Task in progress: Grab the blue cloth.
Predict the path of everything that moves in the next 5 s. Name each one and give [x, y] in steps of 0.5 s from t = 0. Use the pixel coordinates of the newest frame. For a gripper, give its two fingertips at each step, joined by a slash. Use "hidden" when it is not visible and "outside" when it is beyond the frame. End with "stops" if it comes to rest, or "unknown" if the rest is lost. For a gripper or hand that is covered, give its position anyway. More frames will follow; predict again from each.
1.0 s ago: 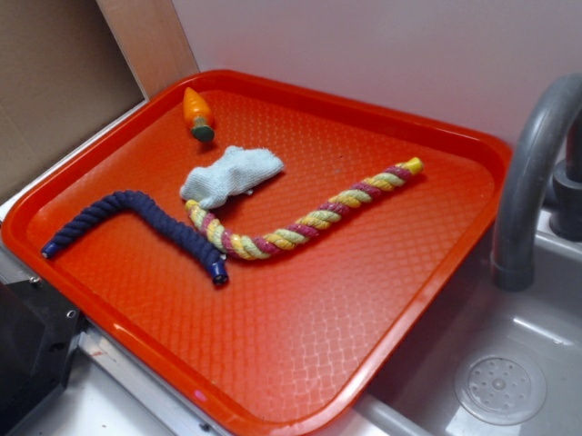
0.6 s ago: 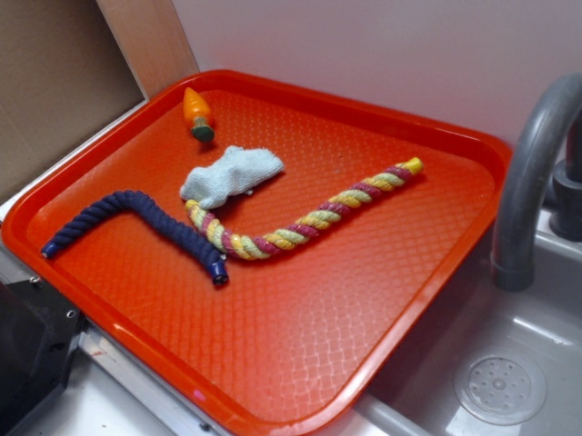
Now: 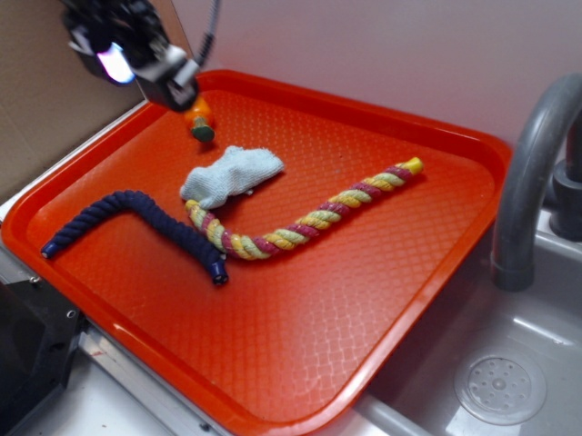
robot's right gripper: [136, 75]/[185, 94] [194, 156]/[231, 185] [205, 177]/[225, 192] [221, 185]/[232, 193] [164, 129]/[176, 134] outside outside outside [130, 39]/[167, 46] [181, 124]/[229, 143] [205, 148]/[246, 163]

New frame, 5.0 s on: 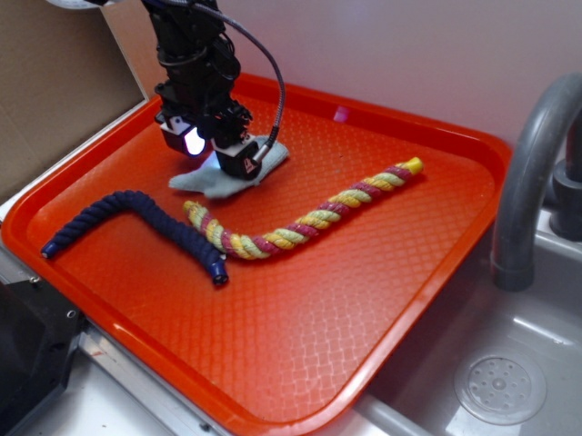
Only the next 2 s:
light blue cloth: [231, 169] [230, 169] [220, 172] [182, 123] [127, 32]
robot's right gripper: [205, 148]/[246, 163] [220, 152]/[241, 161] [218, 155]/[231, 160] [182, 81]/[196, 82] outside

